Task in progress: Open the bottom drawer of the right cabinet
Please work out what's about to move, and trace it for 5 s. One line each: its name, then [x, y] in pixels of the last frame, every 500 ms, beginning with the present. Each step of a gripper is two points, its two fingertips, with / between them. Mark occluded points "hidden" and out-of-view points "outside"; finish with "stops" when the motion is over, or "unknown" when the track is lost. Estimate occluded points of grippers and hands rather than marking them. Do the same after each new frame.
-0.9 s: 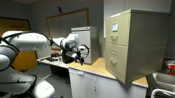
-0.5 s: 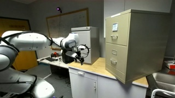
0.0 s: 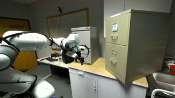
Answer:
gripper: [82, 65]/[77, 62] [87, 62]/[82, 59] [92, 56]/[88, 53] [101, 55]/[97, 51] [108, 56]/[105, 52] [112, 62]/[109, 57] [114, 65]/[113, 60] [114, 66]/[113, 60] [115, 66]/[114, 62] [114, 64]/[113, 62] [114, 64]/[113, 62]

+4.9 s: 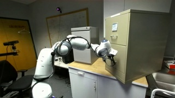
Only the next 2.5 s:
beige metal filing cabinet drawer: [116, 57] [115, 58] [112, 60] [110, 61] [109, 62] [109, 62]
gripper: [114, 64]/[113, 62] [112, 65]/[111, 63] [106, 67]/[104, 64] [101, 68]/[100, 66] stops

